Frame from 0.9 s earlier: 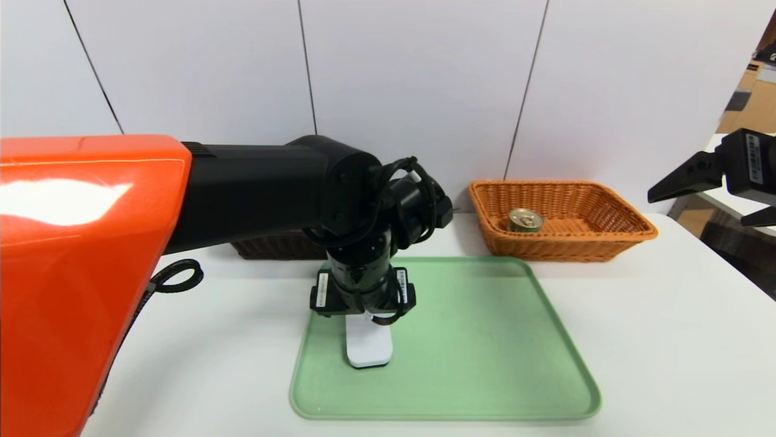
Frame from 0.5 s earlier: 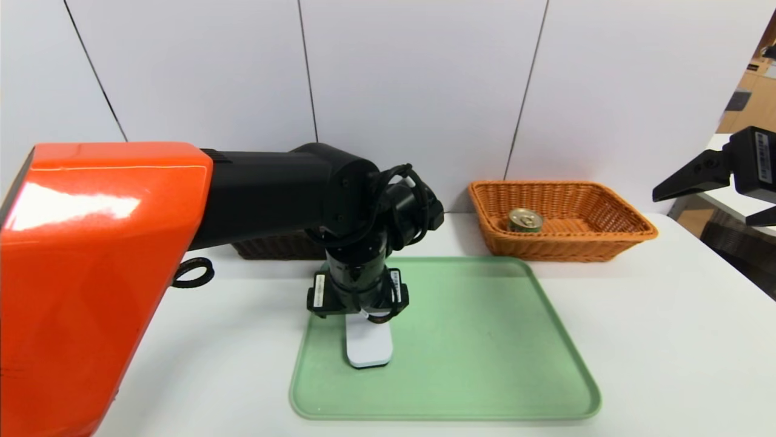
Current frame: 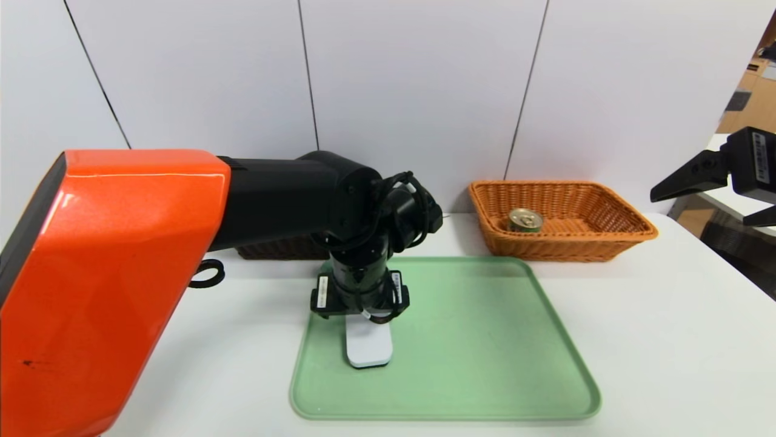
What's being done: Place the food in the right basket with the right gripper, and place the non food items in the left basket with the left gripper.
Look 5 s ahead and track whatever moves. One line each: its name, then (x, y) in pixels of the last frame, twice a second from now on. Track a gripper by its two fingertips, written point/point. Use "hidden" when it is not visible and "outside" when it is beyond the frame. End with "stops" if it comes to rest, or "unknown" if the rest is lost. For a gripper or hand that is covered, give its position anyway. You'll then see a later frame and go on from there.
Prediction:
white rectangular eraser: (369, 337) (369, 337) (369, 337) (368, 338) (365, 339) (345, 281) (325, 224) (307, 215) (289, 215) (270, 214) (263, 216)
robot's left gripper: (330, 313)/(392, 310) (333, 313)/(394, 313) (336, 312)/(397, 312) (338, 314)/(396, 314) (350, 315)/(385, 314) (355, 298)/(394, 297) (316, 204)/(356, 205) (283, 137)/(315, 134) (260, 164)/(289, 159) (250, 173)/(288, 168) (235, 141)/(284, 137)
robot's right gripper: (658, 200)/(746, 220) (649, 202)/(736, 222) (645, 203)/(732, 223) (639, 203)/(724, 222) (629, 200)/(712, 219) (633, 201)/(717, 220) (649, 205)/(736, 226) (670, 198)/(759, 222) (686, 194)/outside (686, 192)/outside (702, 191)/outside

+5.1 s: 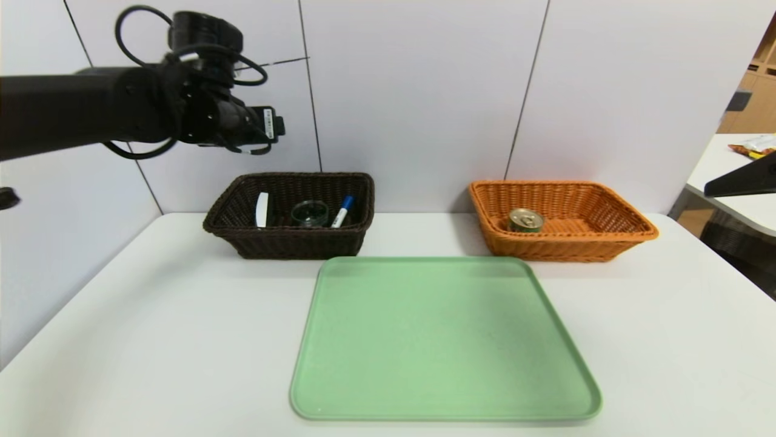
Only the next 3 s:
robot's left gripper: (230, 134)/(282, 131) (105, 111)/(185, 113) outside outside outside outside outside
robot's right gripper: (710, 194)/outside outside outside outside outside outside outside

